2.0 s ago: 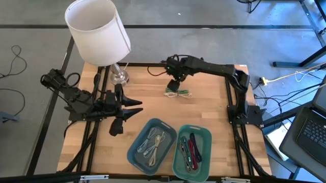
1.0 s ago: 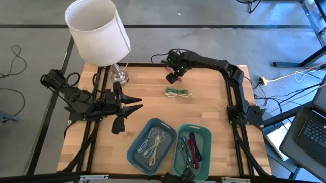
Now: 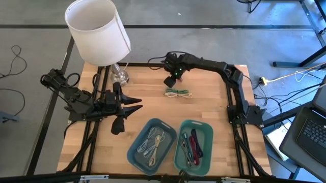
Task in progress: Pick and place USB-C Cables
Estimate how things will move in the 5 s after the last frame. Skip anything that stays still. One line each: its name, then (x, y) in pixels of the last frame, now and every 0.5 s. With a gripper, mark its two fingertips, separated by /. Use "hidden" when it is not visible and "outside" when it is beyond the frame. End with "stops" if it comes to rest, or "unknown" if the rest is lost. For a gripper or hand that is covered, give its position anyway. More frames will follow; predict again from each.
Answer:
reddish-brown cable bundle: (174, 74) (174, 74) hidden hidden (174, 74) (174, 74) (174, 74) (173, 74) (172, 74) (171, 83) (169, 106)
green plastic bin: (194, 147) (194, 145) (194, 145) (195, 140) (196, 135) stops
robot's right gripper: (170, 83)/(173, 79) (174, 80)/(177, 77) (172, 87)/(175, 83) (176, 82)/(180, 78) (177, 78)/(181, 74) (179, 79)/(183, 77) (180, 82)/(182, 81) (175, 82)/(178, 80) (175, 80)/(175, 80) (179, 76)/(179, 76) (188, 111)/(188, 111)

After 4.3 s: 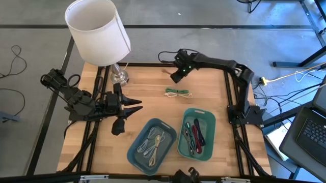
reddish-brown cable bundle: (172, 74) (170, 97) (167, 120) (163, 139) (156, 140) stops
robot's left gripper: (142, 103)/(142, 107) (142, 103)/(142, 107) (141, 98)/(142, 102) (143, 96)/(144, 99) (143, 94)/(144, 98) (143, 94)/(144, 98) (143, 95)/(144, 99) (144, 97)/(145, 101) (144, 99)/(145, 102) stops
robot's right gripper: (176, 77)/(177, 77) (186, 92)/(186, 92) (184, 132)/(184, 132) (174, 139)/(174, 139) (166, 138)/(166, 138) (164, 134)/(164, 134) (160, 137)/(159, 132) (174, 125)/(174, 118) (176, 112)/(177, 105) (180, 129)/(180, 123) (194, 124)/(195, 119)

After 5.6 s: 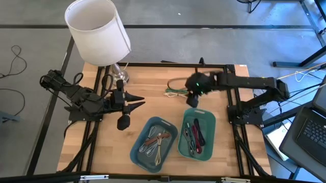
green cable bundle: (177, 91) (177, 91) (177, 91) (177, 91) (185, 92) (195, 93) (194, 95) (176, 97) (170, 100) (166, 103) (161, 112)
robot's left gripper: (145, 99)/(145, 102) (144, 99)/(145, 102) (145, 100)/(145, 102) (145, 100)/(145, 102) (145, 100)/(145, 102) (144, 101)/(145, 104) (146, 100)/(147, 104) (162, 97)/(162, 107) (167, 99)/(166, 109) (166, 108)/(166, 109) (166, 109)/(165, 110)
robot's right gripper: (185, 96)/(187, 92) (182, 95)/(183, 91) (180, 92)/(181, 88) (179, 94)/(180, 90) (183, 89)/(183, 88) (199, 87)/(200, 87) (195, 99)/(195, 99) (174, 104)/(174, 103) (167, 108)/(167, 108) (166, 110)/(166, 109) (179, 107)/(179, 99)

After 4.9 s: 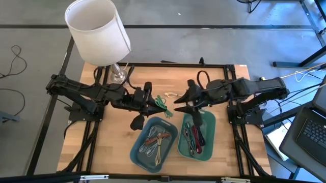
green cable bundle: (164, 106) (152, 134) (155, 142) (159, 141) (160, 143) (158, 145) (161, 147) stops
robot's left gripper: (166, 108)/(166, 109) (147, 135)/(147, 136) (158, 149)/(158, 150) (160, 142)/(160, 142) (164, 145)/(165, 146) (161, 140)/(162, 141) (164, 145)/(164, 146) (163, 145)/(163, 146) (160, 145)/(161, 146) (159, 144)/(162, 147) (162, 137)/(167, 142)
robot's right gripper: (174, 109)/(174, 103) (201, 103)/(203, 95) (200, 102)/(203, 94) (200, 102)/(203, 94) (200, 102)/(203, 94) (201, 102)/(203, 94) (202, 103)/(204, 95) (204, 106)/(205, 98) stops

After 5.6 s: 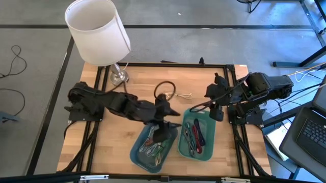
white cable bundle: (178, 95) (178, 95) (178, 95) (178, 95) (178, 95) (178, 95) (178, 95) (178, 95) (179, 93) (186, 90) (182, 93)
robot's left gripper: (180, 116)/(181, 125) (163, 99)/(163, 107) (121, 87)/(120, 92) (127, 94)/(127, 98) (129, 94)/(129, 98) (129, 94)/(129, 98) (129, 95)/(129, 98) (129, 94)/(129, 98) (129, 95)/(129, 98) (129, 94)/(129, 97) (134, 94)/(133, 97)
robot's right gripper: (203, 105)/(205, 97) (200, 105)/(202, 97) (199, 101)/(202, 94) (192, 94)/(195, 87) (185, 81)/(188, 75) (180, 91)/(181, 86) (182, 99)/(183, 94) (181, 100)/(182, 95) (183, 96)/(183, 96) (192, 87)/(192, 87) (183, 95)/(183, 95)

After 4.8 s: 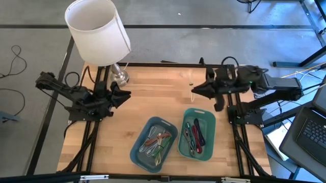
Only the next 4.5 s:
white cable bundle: (191, 88) (169, 97) (158, 101) (155, 100) (153, 101) (153, 102) (153, 103) (154, 107) (159, 121) (164, 137)
robot's left gripper: (131, 93)/(131, 96) (141, 96)/(140, 100) (153, 99)/(151, 105) (156, 101)/(154, 107) (157, 98)/(156, 104) (156, 107)/(156, 107) (156, 109)/(156, 109) (156, 113)/(156, 113) (154, 132)/(154, 132) (163, 147)/(163, 147)
robot's right gripper: (191, 89)/(191, 89) (168, 106)/(168, 106) (161, 107)/(161, 107) (159, 103)/(159, 103) (156, 107)/(156, 107) (156, 107)/(156, 107) (171, 116)/(167, 107) (212, 105)/(210, 98) (213, 100)/(213, 92) (214, 96)/(215, 87)

